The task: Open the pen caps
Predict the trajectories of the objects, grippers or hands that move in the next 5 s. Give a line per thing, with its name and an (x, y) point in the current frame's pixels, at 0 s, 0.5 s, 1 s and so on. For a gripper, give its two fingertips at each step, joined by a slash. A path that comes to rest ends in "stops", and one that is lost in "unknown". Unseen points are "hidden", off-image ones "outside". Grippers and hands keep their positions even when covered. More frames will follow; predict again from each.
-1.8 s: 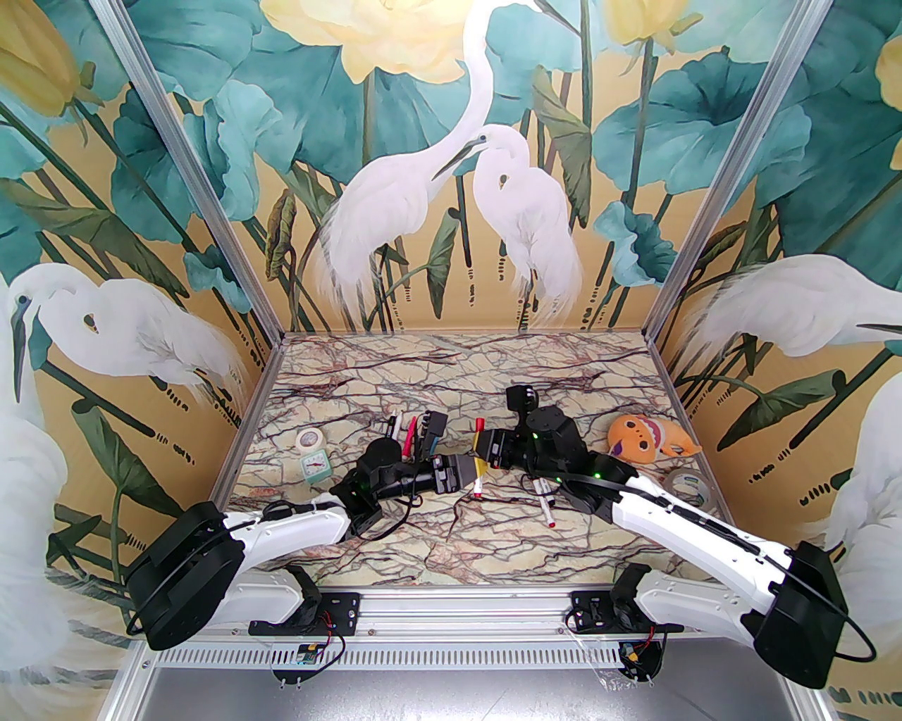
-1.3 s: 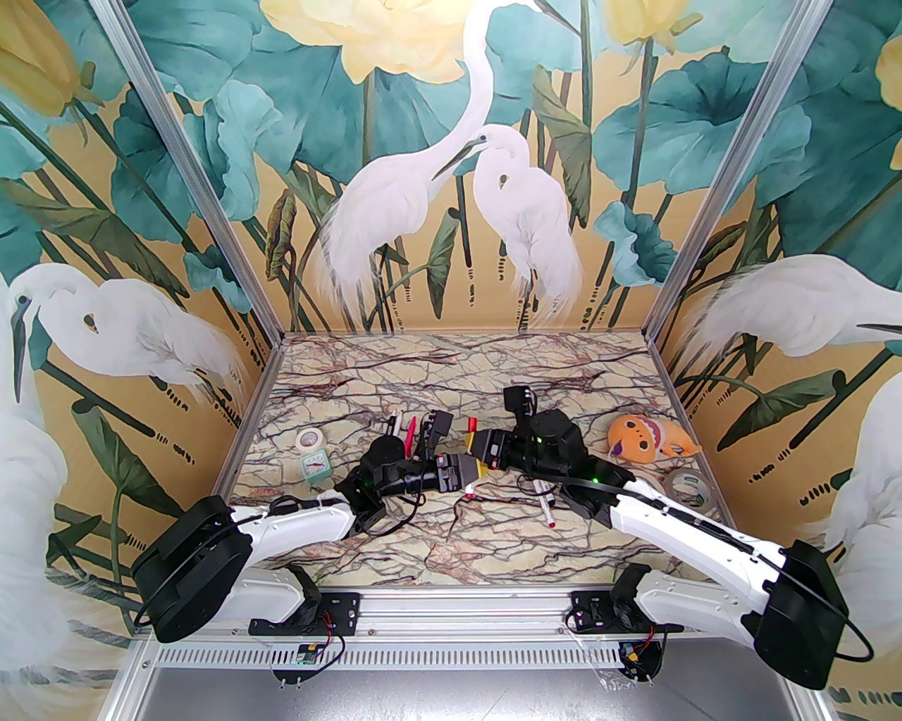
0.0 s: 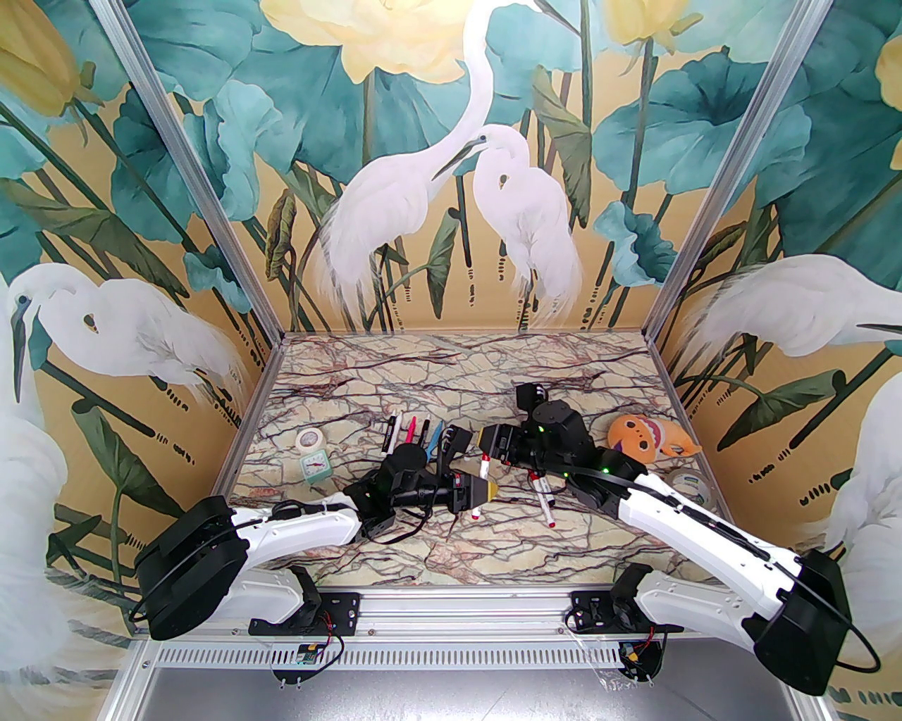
white marker body with red end: (481, 483) (483, 484) (485, 484) (489, 483) (500, 482) (506, 494) (495, 492) (478, 482) (472, 482) stops
red marker cap: (486, 446) (472, 441) (482, 442) (490, 442) (501, 439) (517, 414) (533, 418) (558, 428) stops
left gripper: (496, 487)/(495, 493) (499, 489)/(498, 494) (500, 489)/(499, 494) (506, 487)/(505, 493) (516, 485)/(515, 491) (522, 501)/(521, 507) (510, 498)/(509, 504) (493, 488)/(492, 493) (486, 489)/(484, 494) stops
right gripper: (476, 437)/(478, 442) (464, 438)/(465, 444) (474, 441)/(475, 446) (482, 440)/(483, 445) (494, 436)/(495, 442) (511, 411)/(512, 417) (527, 416)/(529, 421) (553, 427)/(559, 429) (564, 420)/(571, 420) stops

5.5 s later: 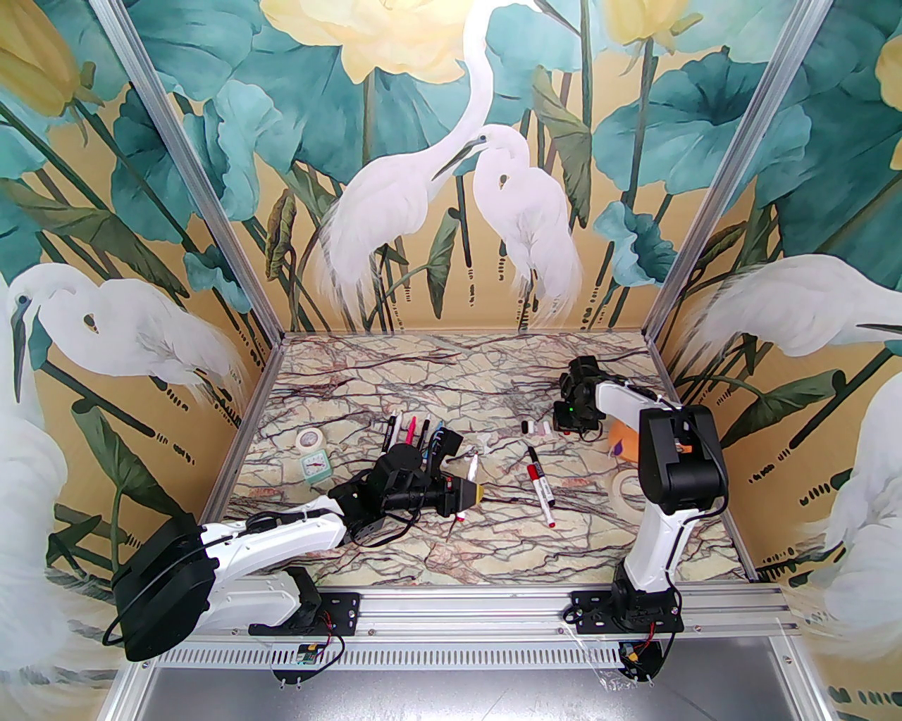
white marker body with red end: (469, 484) (469, 484) (469, 484) (467, 482) (463, 477) (455, 459) (447, 441) stops
left gripper: (482, 491)/(481, 497) (482, 491)/(481, 497) (481, 491)/(480, 496) (479, 489)/(478, 494) (476, 484)/(474, 489) (464, 466)/(460, 469) (453, 449)/(447, 449) (452, 444)/(444, 444) (451, 444)/(442, 444) stops
right gripper: (557, 425)/(565, 425) (555, 425)/(566, 425) (554, 423)/(567, 424) (554, 419)/(567, 421) (552, 418)/(564, 421) (542, 432)/(551, 437) (532, 445)/(538, 452) (528, 449)/(534, 457) stops

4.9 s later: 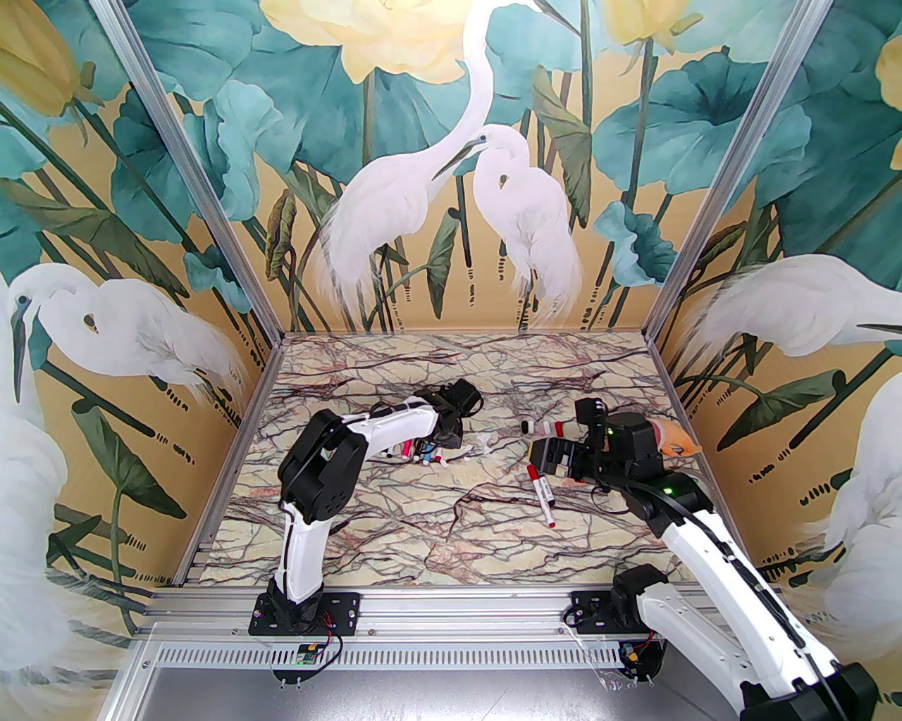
white marker body with red end: (543, 498) (543, 498) (543, 498) (543, 498) (540, 498) (529, 497) (521, 493) (510, 477) (489, 468) (477, 465) (471, 470)
red marker cap: (533, 473) (533, 473) (533, 473) hidden hidden hidden hidden hidden (482, 429) (478, 429) (475, 434)
left gripper: (451, 442)/(435, 442) (447, 444)/(434, 448) (451, 469)/(443, 476) (452, 472)/(446, 479) (457, 473)/(451, 482) (457, 476)/(452, 484) (462, 483)/(457, 491) (478, 485)/(472, 493) (484, 472)/(481, 480) (488, 465)/(485, 472) (488, 466)/(487, 471)
right gripper: (527, 451)/(533, 458) (531, 465)/(540, 469) (528, 479)/(541, 479) (527, 481)/(541, 479) (524, 480)/(536, 477) (516, 477)/(524, 474) (508, 471)/(516, 468) (500, 452)/(507, 452) (483, 436)/(486, 441) (474, 431)/(476, 437) (471, 434)/(472, 439)

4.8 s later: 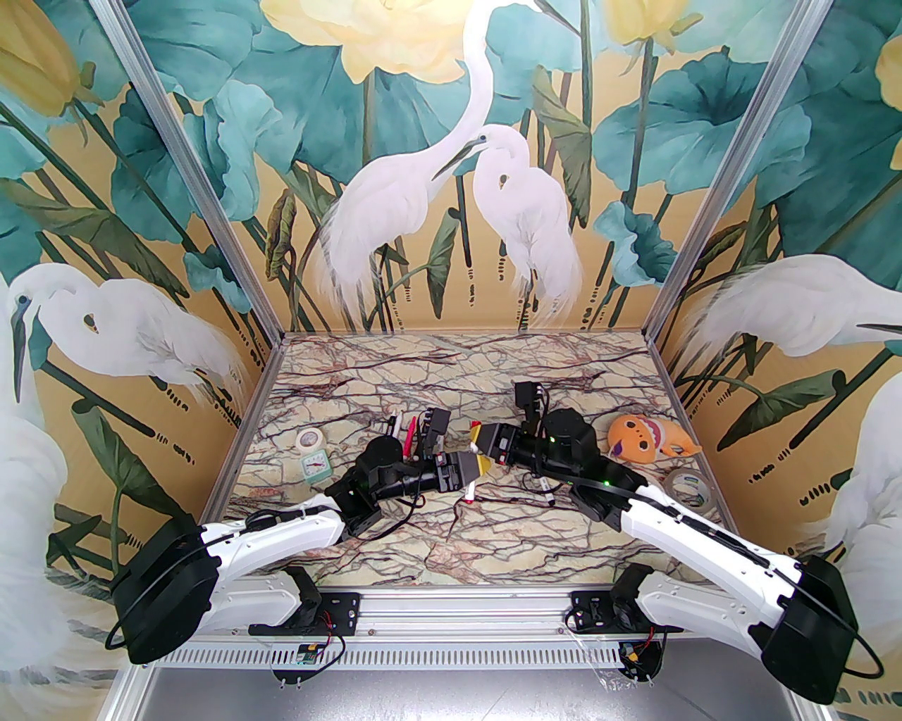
white marker body with red end: (472, 466) (470, 475) (468, 484) (467, 492) (467, 493) (470, 494) (483, 494) (493, 504) (485, 504) (474, 498) (464, 491)
red marker cap: (475, 431) (475, 438) (474, 445) (468, 449) (470, 450) (474, 453) (489, 455) (511, 433) (531, 419) (550, 417) (570, 417)
left gripper: (489, 463)/(488, 469) (488, 470)/(486, 475) (486, 477)/(485, 483) (486, 488)/(485, 493) (487, 489)/(485, 495) (489, 492)/(488, 497) (502, 494)/(501, 500) (512, 504)/(509, 510) (503, 504)/(501, 509) (492, 497)/(490, 503) (481, 490)/(480, 496)
right gripper: (471, 432)/(472, 438) (472, 435)/(473, 441) (470, 440)/(472, 445) (463, 446)/(464, 452) (464, 447)/(466, 453) (467, 451)/(468, 456) (482, 452)/(483, 458) (504, 431)/(506, 436) (523, 416)/(525, 422) (543, 414)/(547, 417) (564, 414)/(570, 415)

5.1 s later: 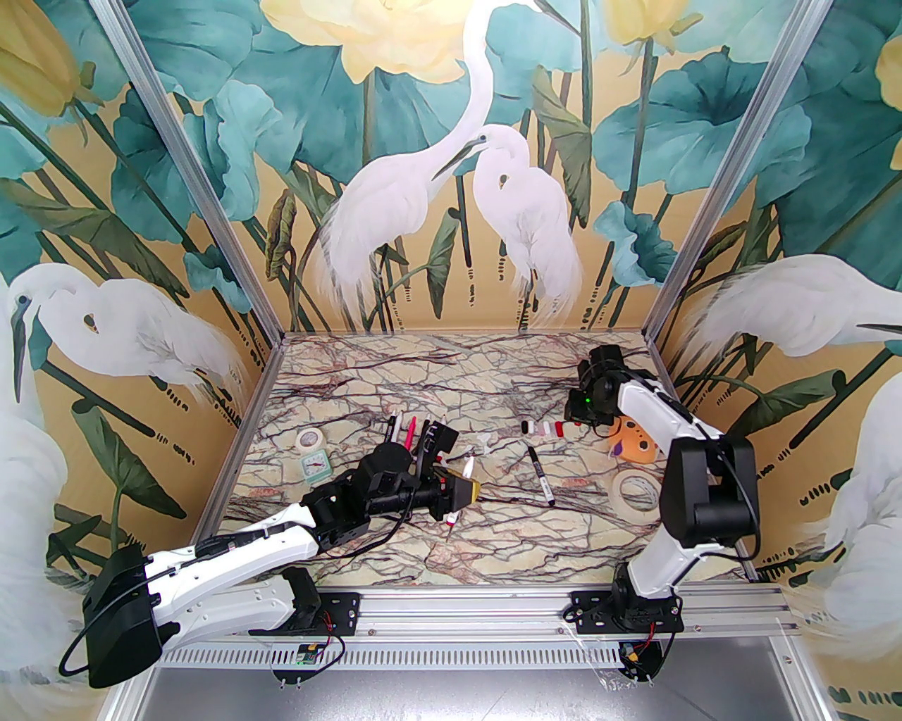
white marker body with red end: (462, 490) (462, 490) (464, 491) (464, 491) (464, 492) (464, 493) (465, 477) (464, 455) (458, 442) stops
left gripper: (479, 489)/(478, 494) (479, 489)/(478, 494) (479, 490)/(478, 496) (479, 491)/(478, 497) (480, 492)/(479, 498) (481, 493)/(479, 498) (476, 477)/(471, 482) (470, 459)/(463, 459) (464, 446)/(455, 446) stops
right gripper: (568, 414)/(575, 414) (567, 418)/(574, 418) (567, 421)/(574, 420) (564, 422)/(572, 422) (561, 421)/(573, 421) (559, 418)/(573, 418) (545, 420)/(555, 424) (537, 441)/(543, 448) (534, 449)/(540, 456) stops

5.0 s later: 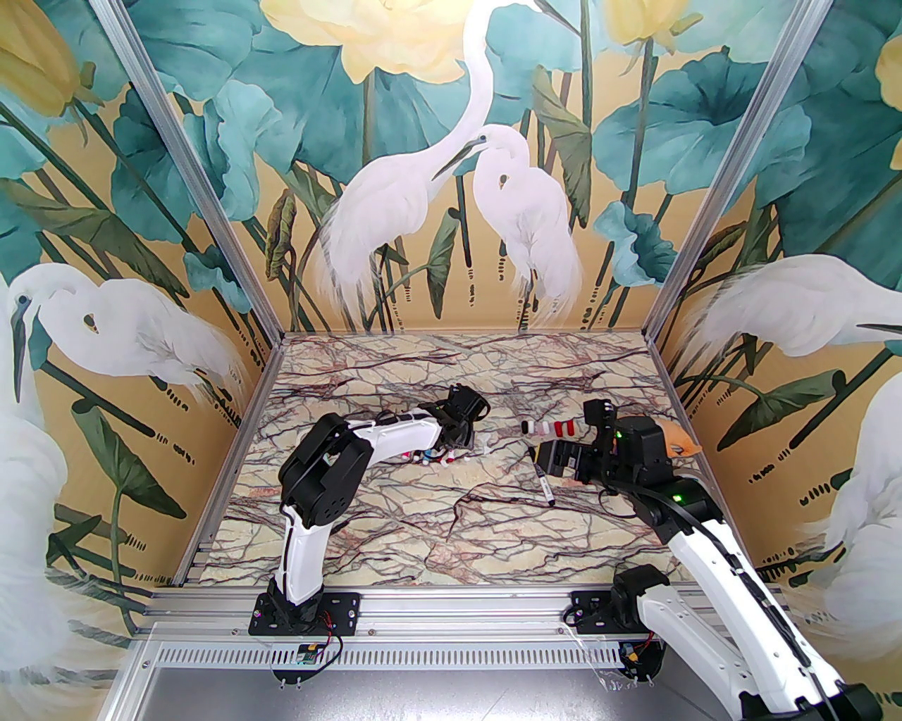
white marker with black cap: (541, 476) (541, 476) (541, 476) (541, 476) (541, 476) (541, 476) (541, 476) (541, 476) (536, 469) (528, 463) (506, 460)
left gripper: (458, 442)/(450, 442) (459, 442)/(447, 442) (460, 439)/(445, 440) (470, 441)/(457, 445) (478, 452)/(468, 458) (476, 459)/(468, 466) (469, 465)/(462, 472) (468, 467)/(461, 475) (471, 471)/(465, 478) (475, 474)/(469, 481) (480, 470)/(476, 477)
right gripper: (534, 452)/(540, 459) (532, 453)/(538, 460) (531, 454)/(537, 461) (532, 456)/(539, 463) (531, 457)/(541, 461) (524, 451)/(538, 452) (524, 451)/(538, 449) (527, 453)/(537, 451) (524, 445)/(533, 443) (518, 437)/(526, 436) (499, 433)/(505, 435)

